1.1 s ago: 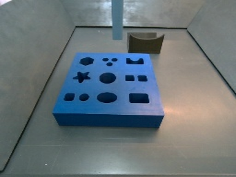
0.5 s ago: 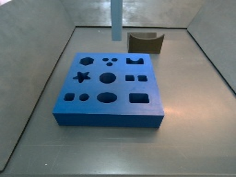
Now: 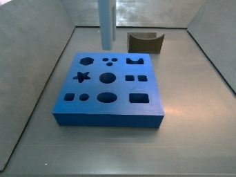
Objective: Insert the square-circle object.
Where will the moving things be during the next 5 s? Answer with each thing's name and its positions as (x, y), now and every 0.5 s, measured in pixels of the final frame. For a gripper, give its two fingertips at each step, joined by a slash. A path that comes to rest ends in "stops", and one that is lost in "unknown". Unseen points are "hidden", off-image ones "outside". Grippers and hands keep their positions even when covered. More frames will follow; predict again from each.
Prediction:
light blue square-circle peg: (107, 11) (104, 23) (101, 32) (98, 37) (79, 49) (72, 57) (68, 65) (62, 69) (66, 80) (66, 83) (66, 85)
blue board with shaped holes: (110, 87) (110, 87) (110, 87) (110, 87) (110, 87) (110, 87) (110, 87) (107, 88) (107, 89) stops
gripper: outside (109, 4)/(91, 2) (104, 18)/(90, 14) (96, 27)/(92, 19) (69, 31)/(73, 21) (59, 50)/(65, 39) (56, 56)/(63, 45) (48, 63)/(57, 52) (55, 75)/(63, 64) (55, 79)/(63, 67) (57, 81)/(65, 69)

